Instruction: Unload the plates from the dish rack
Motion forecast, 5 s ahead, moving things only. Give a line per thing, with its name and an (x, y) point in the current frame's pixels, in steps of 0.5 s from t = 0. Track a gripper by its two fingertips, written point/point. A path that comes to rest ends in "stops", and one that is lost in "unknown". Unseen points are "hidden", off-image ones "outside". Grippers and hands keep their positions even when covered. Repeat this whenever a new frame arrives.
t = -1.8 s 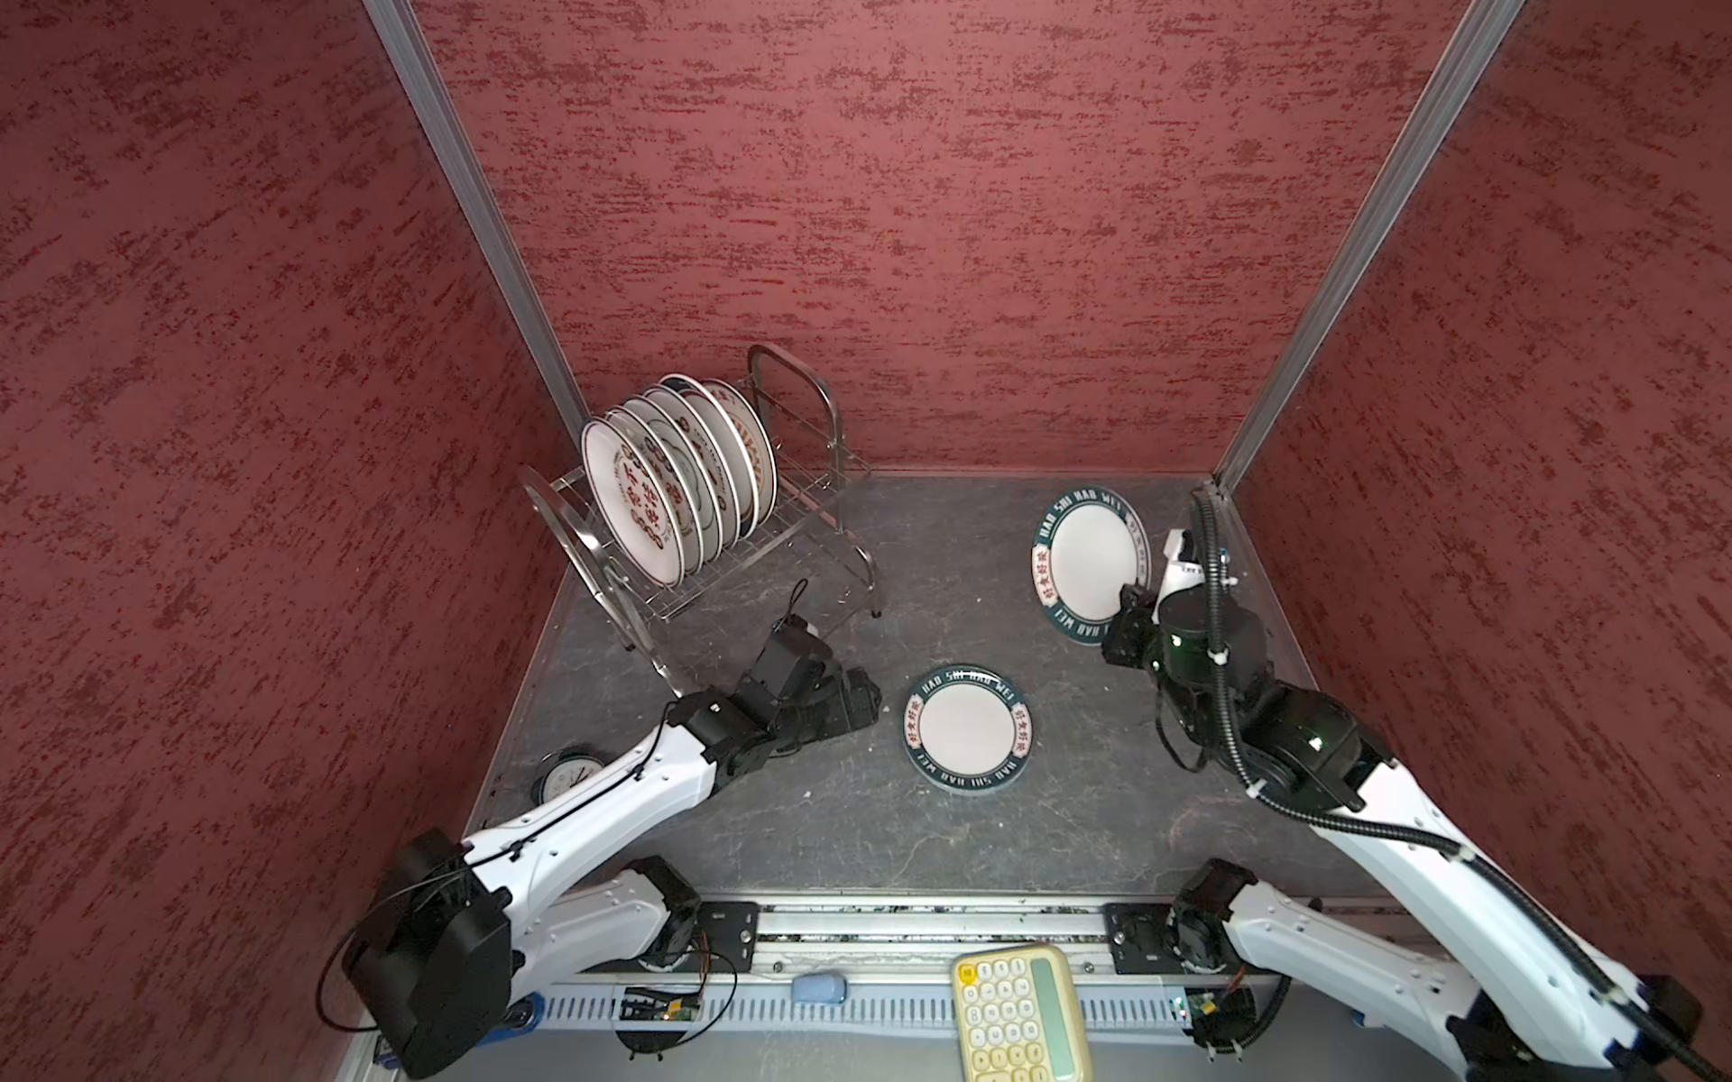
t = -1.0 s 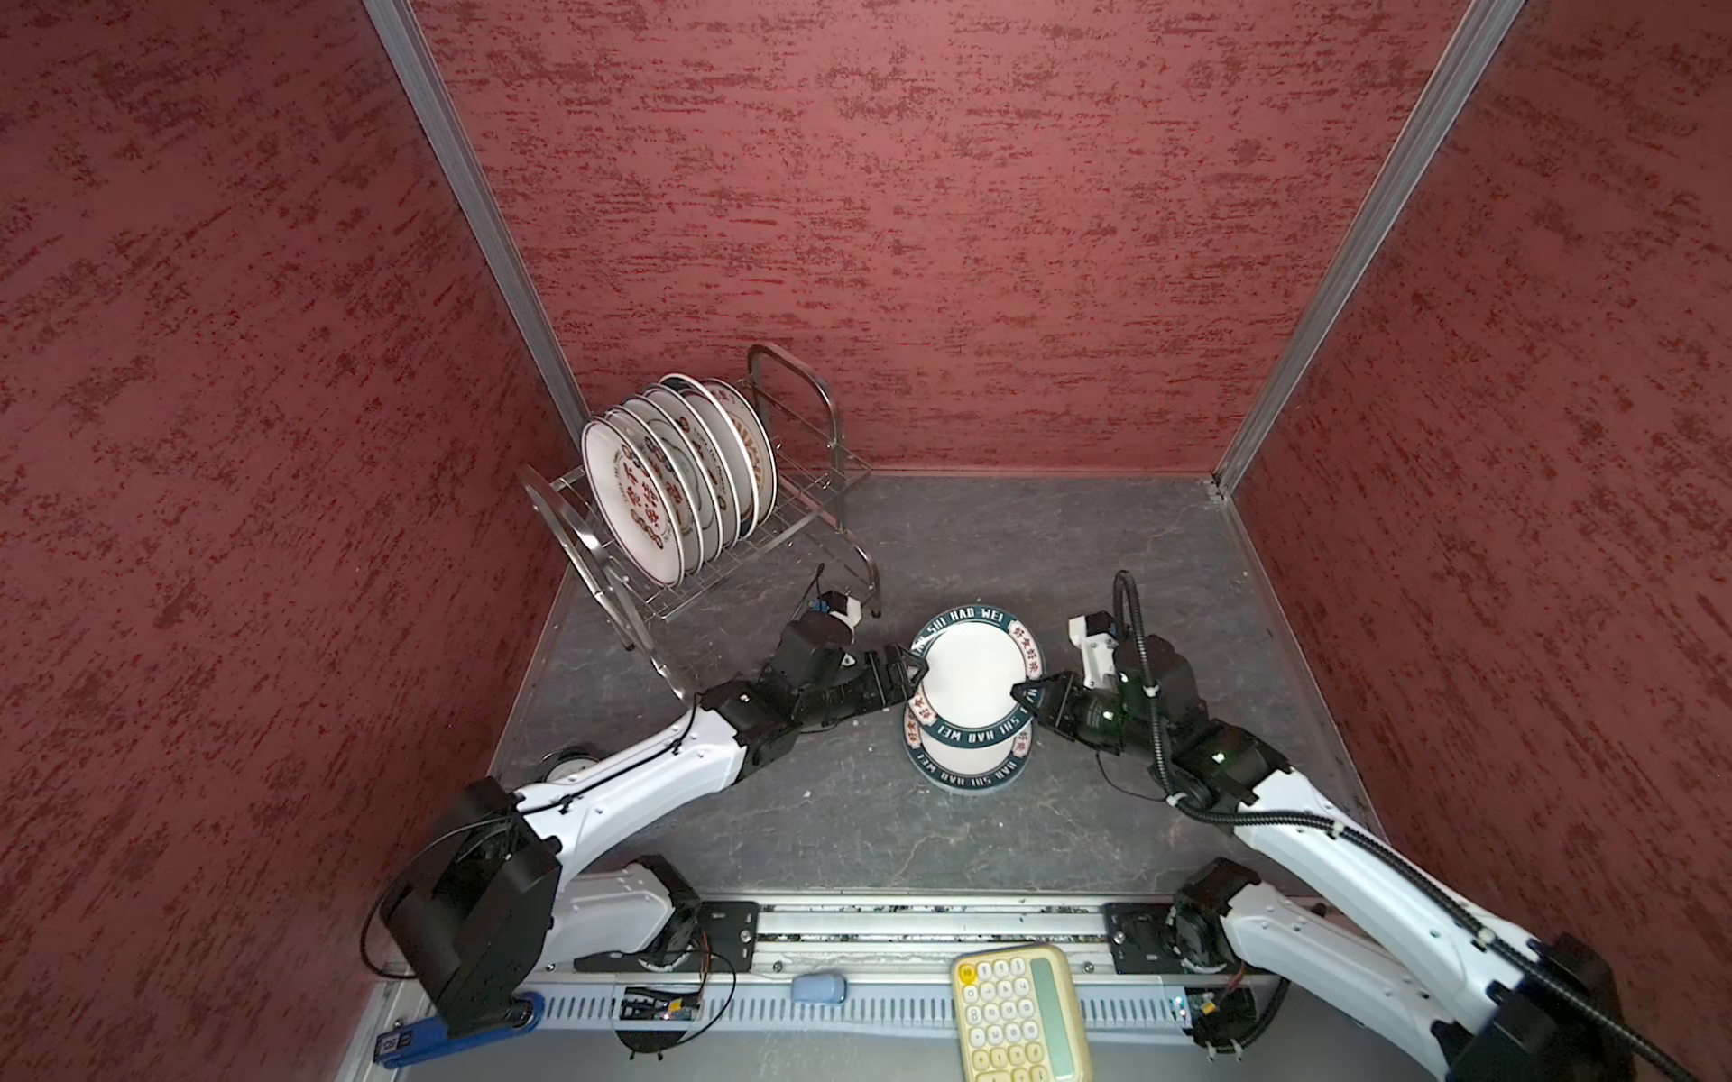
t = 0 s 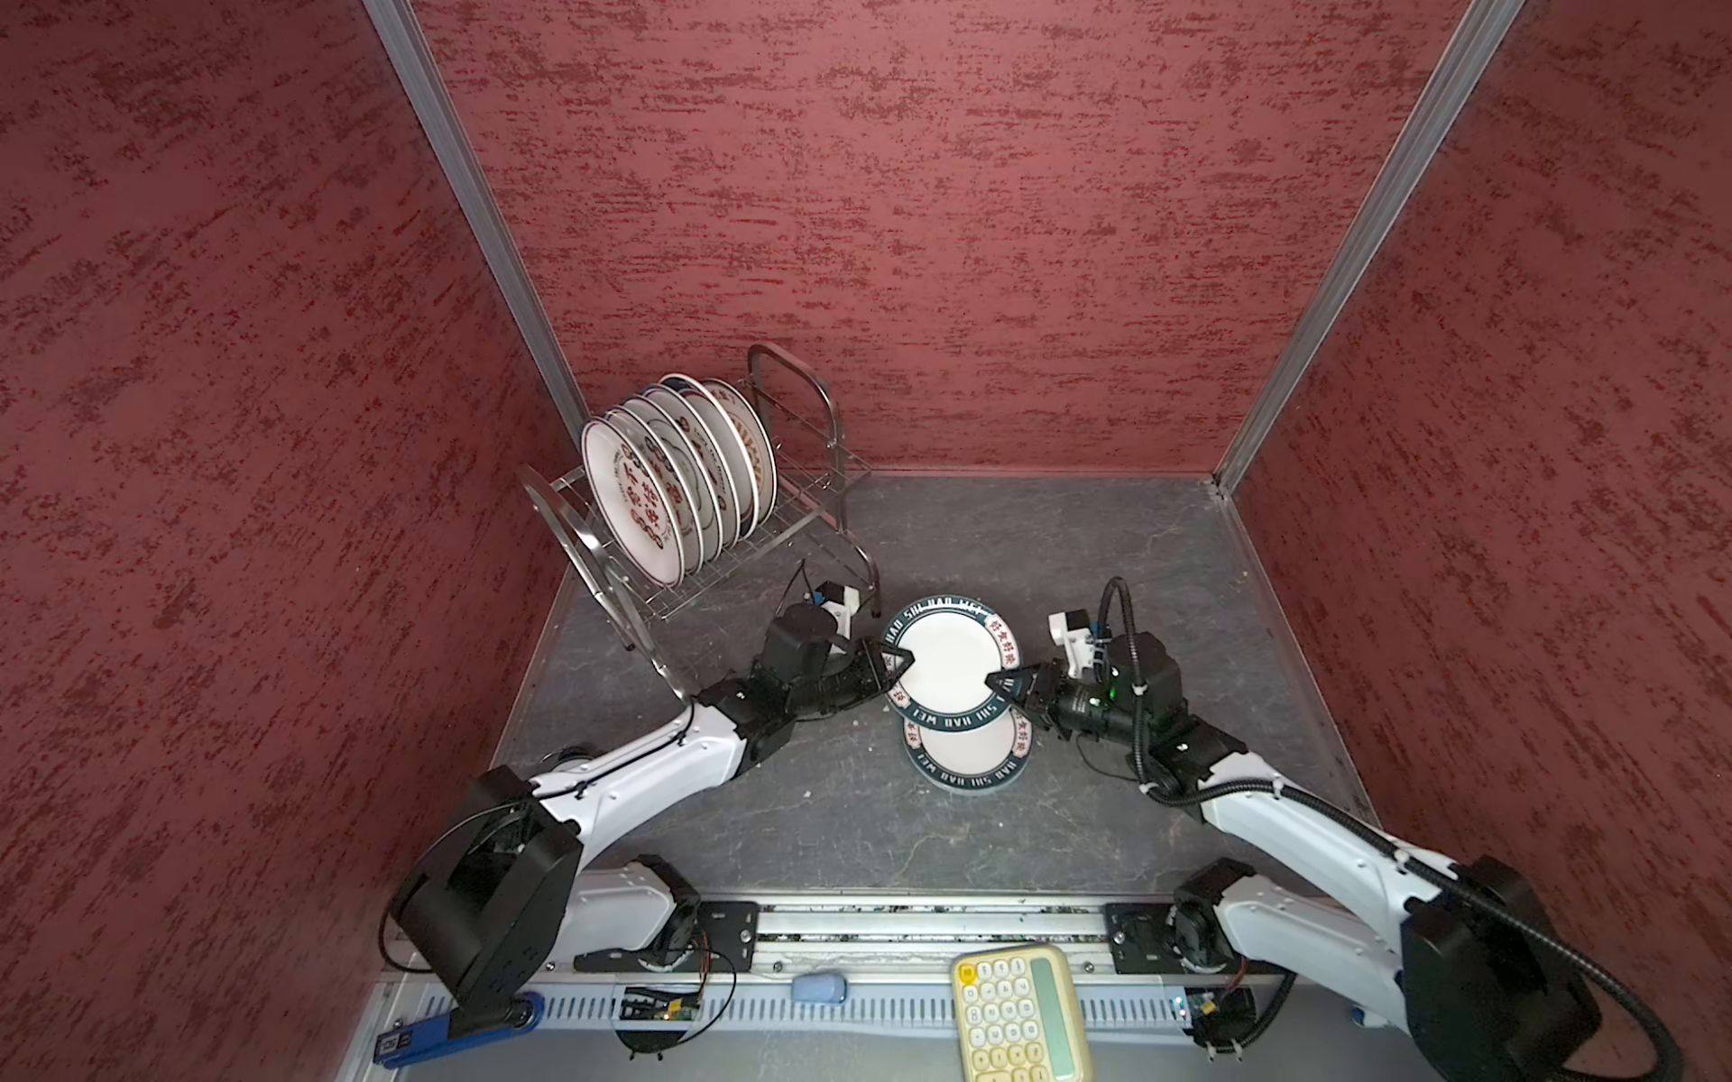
white plate with dark green lettered rim: (953, 663) (948, 676) (934, 703) (934, 714) (939, 717) (947, 722) (957, 725) stops
robot's left gripper: (906, 664)/(914, 660) (911, 671)/(915, 669) (891, 697)/(894, 695) (893, 706)/(897, 705) (901, 707)/(906, 705) (888, 730)/(906, 723) (892, 729)/(917, 720) (900, 734)/(934, 724) (897, 732)/(942, 722) (899, 732)/(949, 725) (901, 735)/(957, 729)
robot's right gripper: (983, 682)/(985, 685) (976, 679)/(993, 698) (1021, 656)/(1075, 683) (1042, 671)/(1101, 697) (1044, 674)/(1105, 699) (1048, 678)/(1109, 703) (1050, 681)/(1111, 706) (1052, 682)/(1114, 707) (1055, 683)/(1117, 708) stops

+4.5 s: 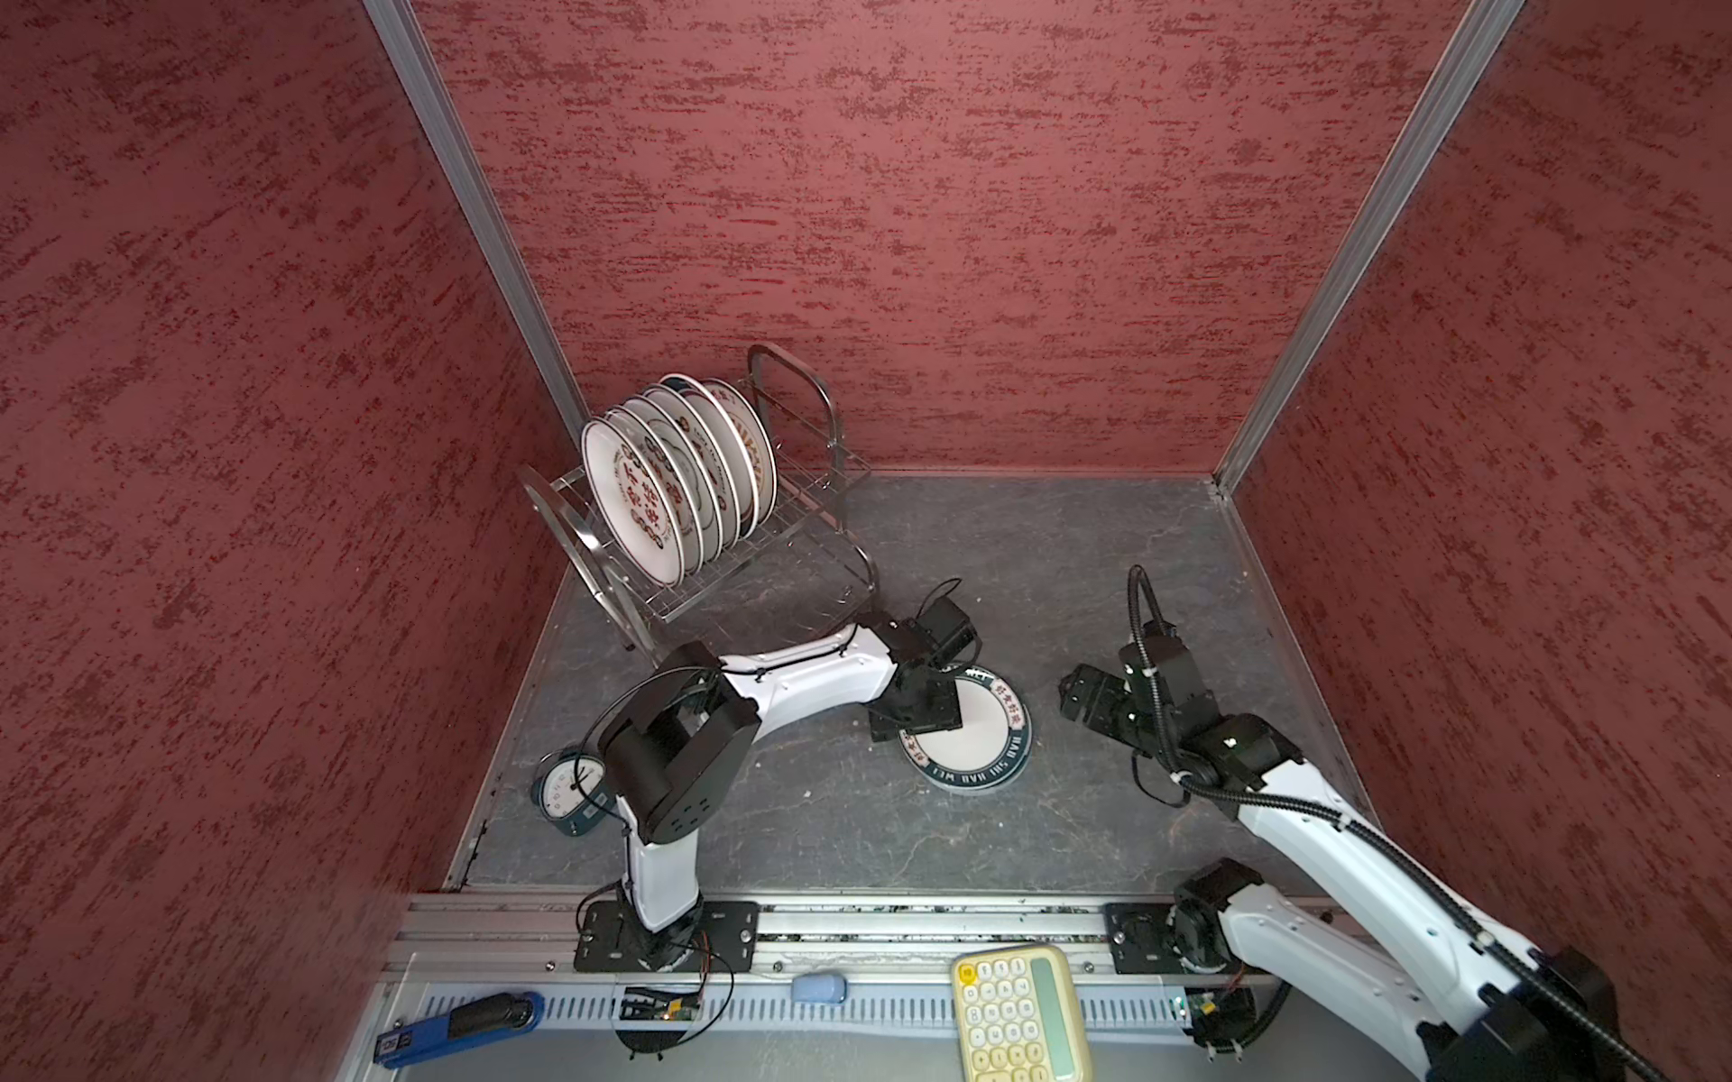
white plate with orange sunburst: (731, 452) (731, 452) (731, 452) (731, 452) (731, 452) (731, 452) (731, 452) (731, 452) (734, 450) (738, 443) (750, 415)
robot's left gripper: (899, 732)/(949, 725) (901, 735)/(957, 729) (851, 726)/(918, 715) (802, 734)/(870, 715) (768, 748)/(837, 722) (749, 761)/(818, 732) (742, 768)/(811, 739) (727, 766)/(794, 731) (725, 758)/(791, 722) (738, 752)/(804, 720) (756, 745)/(821, 717)
robot's right gripper: (1062, 685)/(1123, 711) (1067, 686)/(1129, 712) (1050, 609)/(1113, 620) (924, 458)/(991, 447) (793, 446)/(858, 429) (759, 443)/(812, 430) (758, 453)/(794, 445) (756, 460)/(779, 455) (759, 463)/(768, 461) (768, 459)/(773, 458) (777, 453)/(781, 452)

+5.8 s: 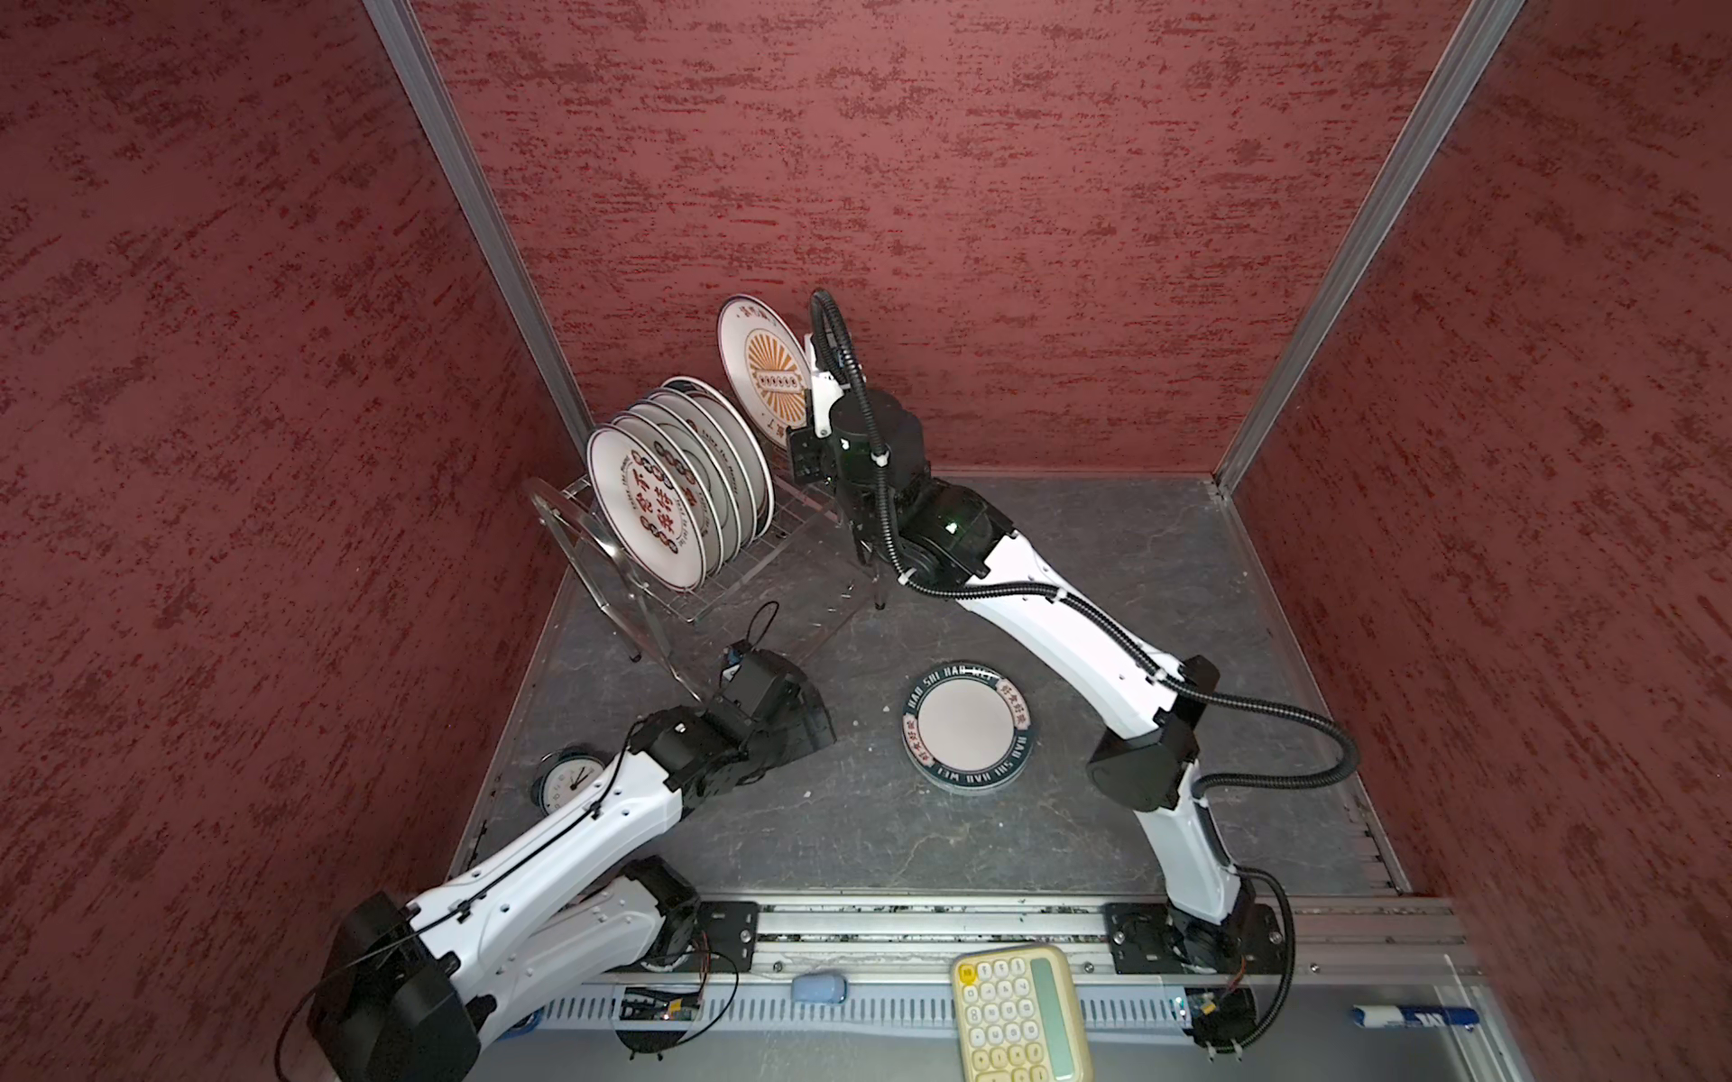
white plate with orange sunburst: (768, 371) (915, 352) (1040, 486) (1036, 636) (966, 660) (954, 657) (946, 665) (935, 690) (920, 711) (934, 714) (952, 718)
robot's left gripper: (763, 745)/(828, 718) (769, 734)/(834, 709) (818, 717)/(883, 702) (868, 694)/(927, 680) (891, 681)/(934, 668) (905, 680)/(922, 674) (921, 666)/(923, 665) (895, 698)/(899, 696) (887, 712)/(891, 711) (901, 712)/(908, 709) (905, 738)/(925, 731)
robot's right gripper: (813, 391)/(818, 390) (944, 349)/(949, 349) (1109, 517)/(1114, 518) (1071, 652)/(1074, 653) (1003, 673)/(1005, 674) (979, 679)/(980, 680) (976, 674)/(985, 683) (993, 642)/(1032, 663) (1039, 654)/(1098, 676) (1043, 665)/(1103, 686) (1045, 667)/(1105, 688)

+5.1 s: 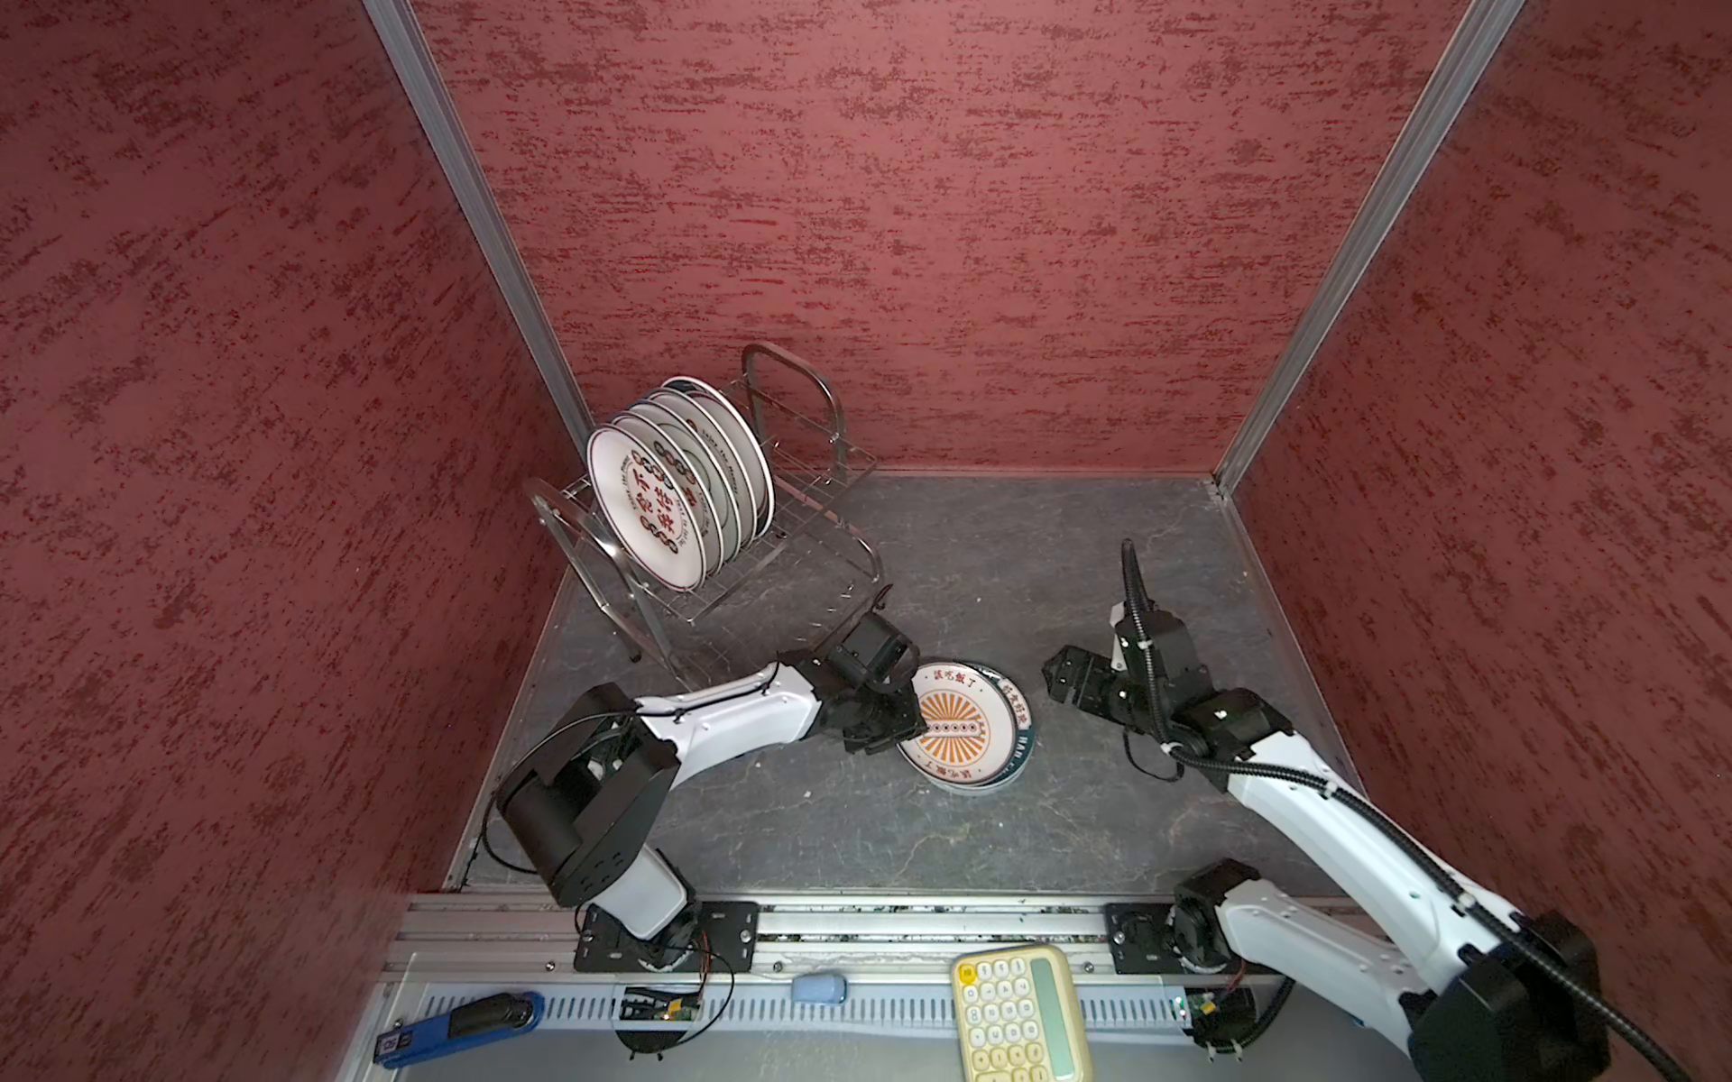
robot's left gripper: (906, 738)/(927, 730) (901, 742)/(937, 731) (899, 739)/(945, 728) (903, 739)/(955, 730) (902, 740)/(956, 732) (846, 734)/(907, 720) (805, 743)/(872, 723) (789, 753)/(856, 730) (774, 764)/(841, 739) stops
robot's right gripper: (1045, 668)/(1105, 689) (1045, 672)/(1105, 692) (1044, 673)/(1105, 693) (1046, 675)/(1106, 695) (1047, 678)/(1107, 697) (1070, 572)/(1136, 591) (972, 419)/(1036, 418) (821, 427)/(888, 403) (763, 444)/(828, 418) (753, 455)/(810, 433) (750, 463)/(797, 445)

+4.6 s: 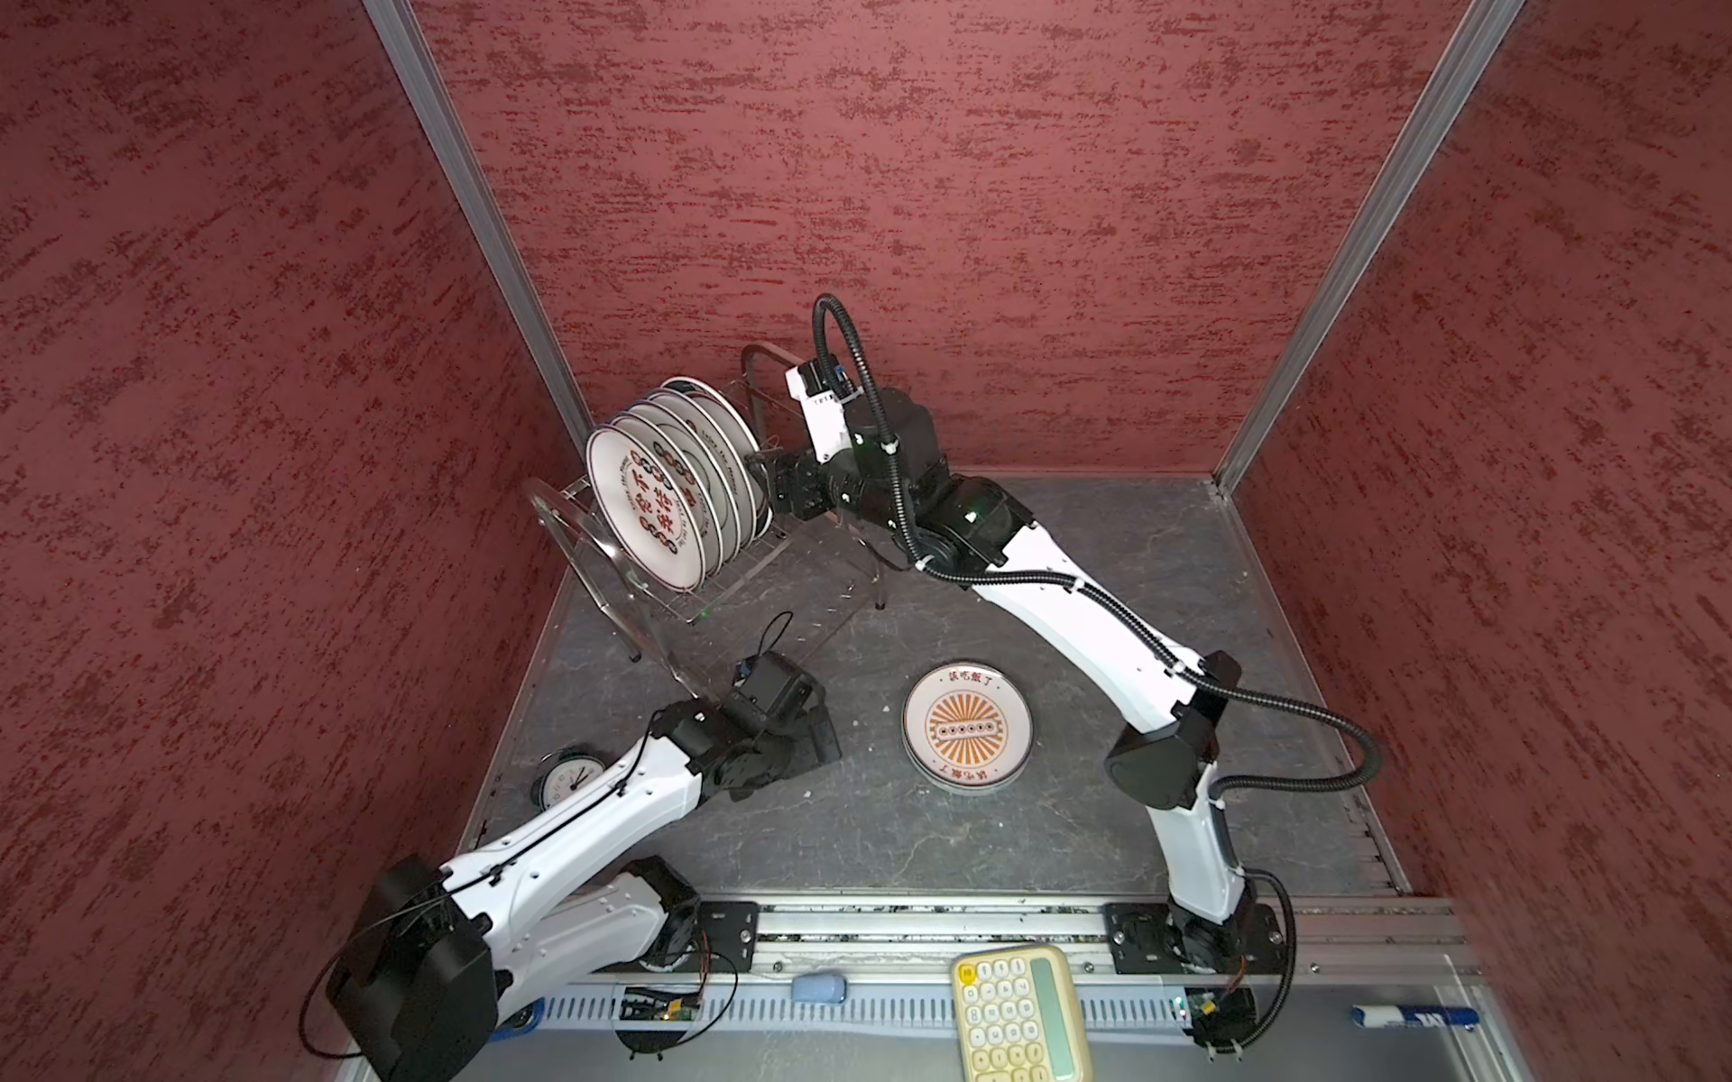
white plate with teal and red rim: (714, 457) (714, 457) (714, 457) (717, 454) (715, 451) (713, 444) (731, 417) (747, 384) (815, 314) (1002, 394) (1091, 522)
robot's left gripper: (767, 768)/(833, 741) (764, 771)/(830, 744) (764, 769)/(830, 741) (768, 765)/(832, 736) (767, 768)/(831, 739) (769, 766)/(832, 737) (769, 765)/(832, 737) (769, 765)/(832, 737) (779, 758)/(843, 731) (809, 736)/(873, 717) (878, 684)/(941, 672)
robot's right gripper: (752, 458)/(808, 436) (750, 465)/(794, 448) (750, 470)/(775, 460) (759, 467)/(767, 464) (764, 463)/(769, 461) (770, 451)/(774, 449) (787, 427)/(792, 425) (804, 398)/(809, 397) (880, 345)/(885, 343) (1062, 420)/(1067, 420) (1137, 572)/(1141, 573)

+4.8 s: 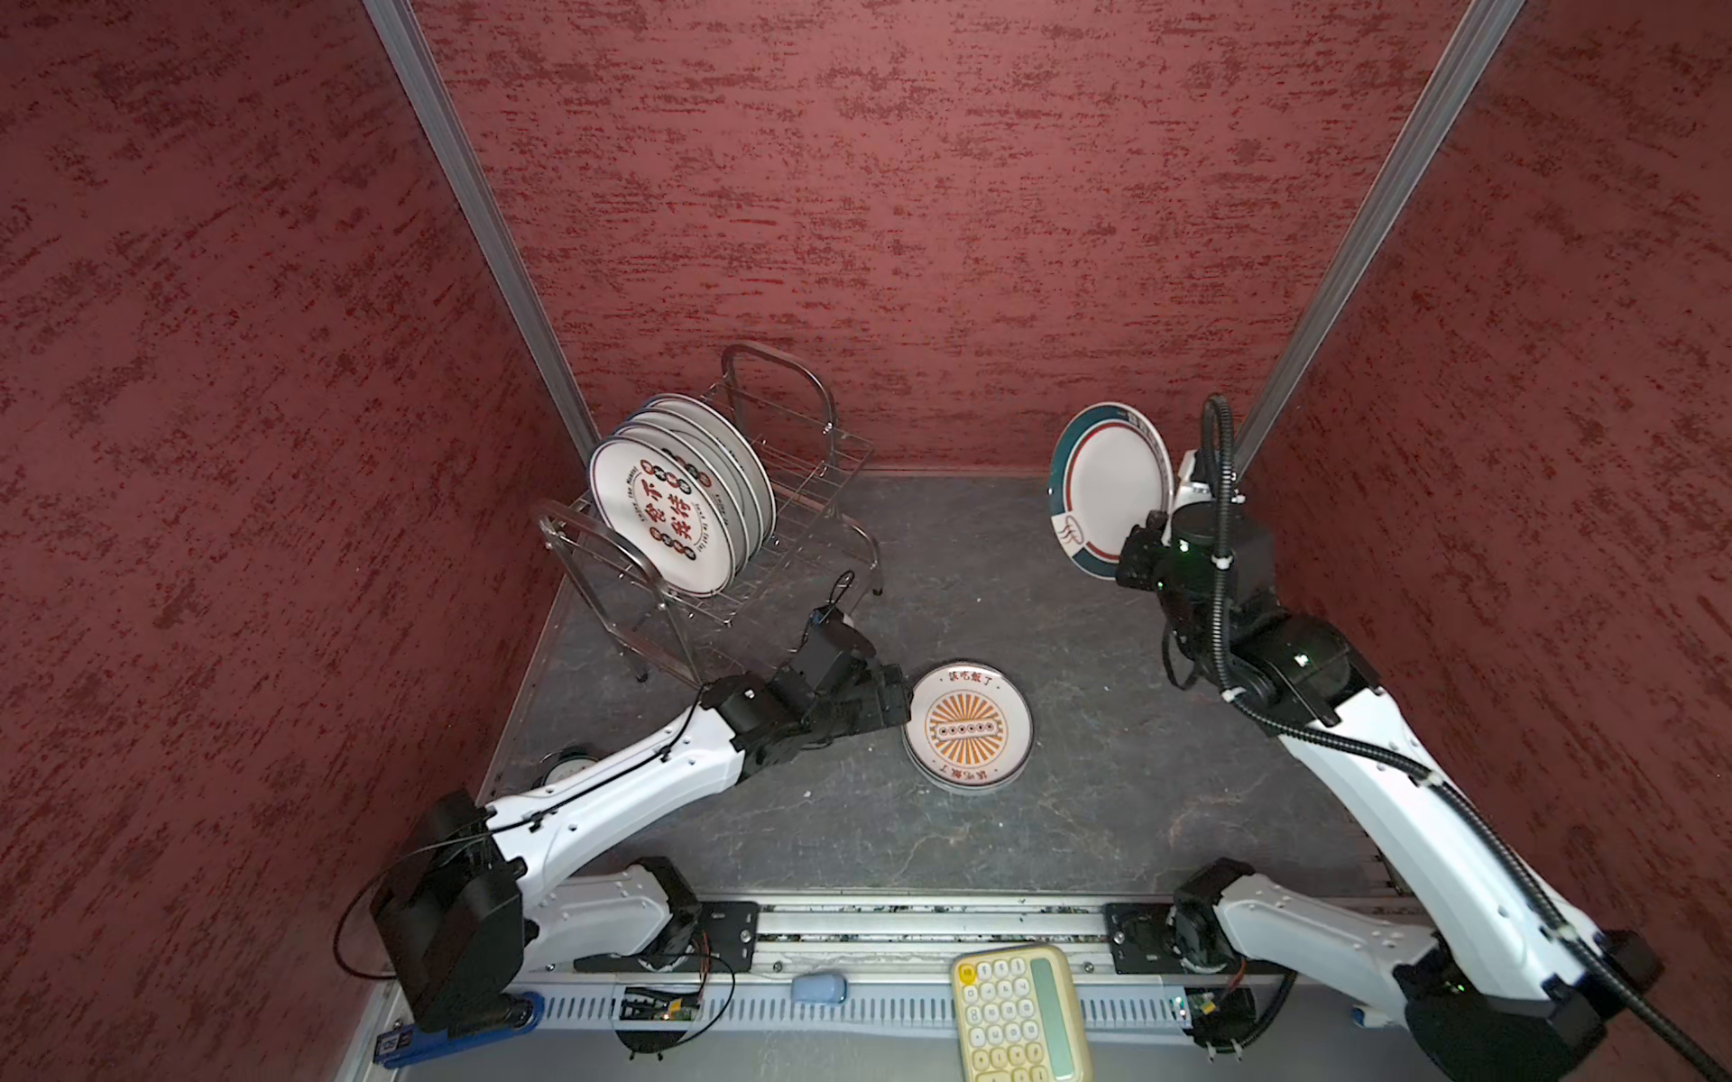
white plate with teal and red rim: (1112, 490) (1060, 571) (1023, 625) (1018, 614) (1025, 624) (1038, 620) (1055, 608) stops
robot's left gripper: (846, 706)/(911, 692) (922, 660)/(982, 650) (952, 641)/(992, 633) (971, 630)/(979, 628) (981, 631)/(986, 630) (1000, 624)/(1005, 623) (1029, 603)/(1034, 602) (1029, 613)/(1033, 611) (1027, 613)/(1033, 611) (998, 622)/(1025, 612) (966, 624)/(1002, 614)
robot's right gripper: (1148, 517)/(1152, 518) (1100, 633)/(1103, 634) (1063, 645)/(1064, 647) (1055, 640)/(1057, 641) (1047, 628)/(1064, 649) (1135, 617)/(1191, 658) (1156, 634)/(1220, 672) (1145, 630)/(1209, 663) (1145, 627)/(1207, 659) (1143, 627)/(1204, 659) (1123, 623)/(1181, 651)

